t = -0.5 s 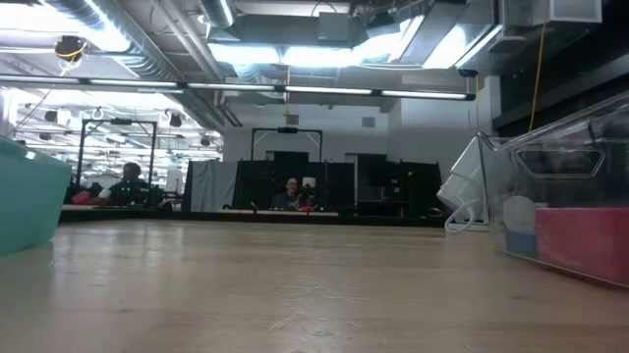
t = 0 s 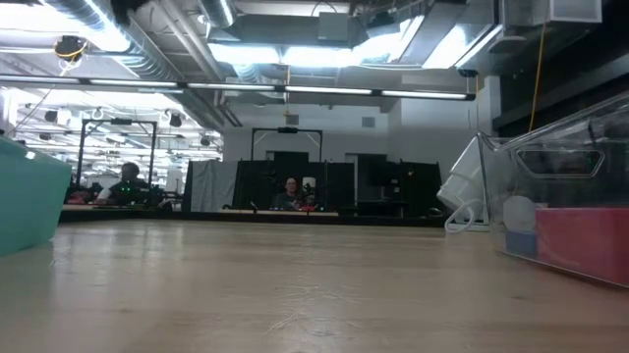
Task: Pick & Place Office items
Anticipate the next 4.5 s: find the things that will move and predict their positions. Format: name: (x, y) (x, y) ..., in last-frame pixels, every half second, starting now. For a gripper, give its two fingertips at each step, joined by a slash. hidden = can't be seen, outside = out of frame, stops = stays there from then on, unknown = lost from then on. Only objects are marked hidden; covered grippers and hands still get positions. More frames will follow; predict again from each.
robot's left gripper: outside (173, 74)/(174, 51) (175, 119)/(180, 99) (176, 122)/(181, 105) stops
robot's right gripper: outside (526, 1)/(507, 31) (516, 46)/(500, 73) (514, 58)/(500, 81) stops

